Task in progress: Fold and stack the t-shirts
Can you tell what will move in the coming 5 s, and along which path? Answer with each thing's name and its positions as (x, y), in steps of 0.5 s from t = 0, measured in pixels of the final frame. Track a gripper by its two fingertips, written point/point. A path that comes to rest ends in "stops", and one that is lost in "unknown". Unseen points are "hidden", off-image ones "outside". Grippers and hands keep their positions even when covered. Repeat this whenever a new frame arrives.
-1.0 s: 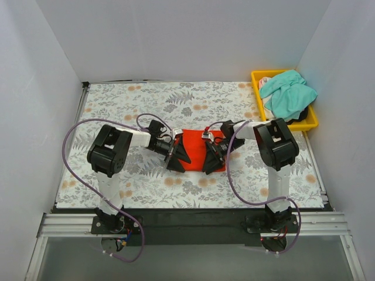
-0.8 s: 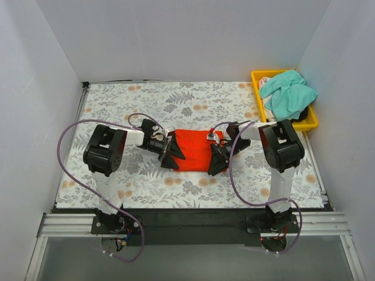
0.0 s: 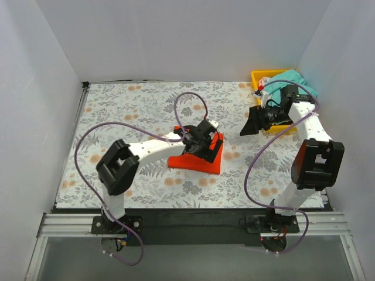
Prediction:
folded red t-shirt: (196, 150) (173, 137) (141, 123) (113, 112) (113, 112) (113, 112) (112, 110) (110, 103) (110, 96) stops
robot's left gripper: (193, 150)/(211, 158) (171, 143)/(190, 147) (123, 128)/(141, 131) (106, 118)/(122, 122) (105, 128)/(123, 129) (107, 143)/(125, 142) (104, 130)/(121, 127) (105, 121)/(123, 117) (107, 113)/(124, 113) (104, 116)/(121, 117) (114, 94)/(134, 96)
robot's right gripper: (240, 134)/(248, 130) (240, 139)/(248, 136) (240, 139)/(248, 137) (239, 138)/(248, 137) (240, 136)/(249, 133) (240, 140)/(250, 137) (240, 142)/(249, 139) (239, 143)/(248, 141) (239, 142)/(248, 141) (239, 139)/(249, 137) (244, 121)/(256, 116)

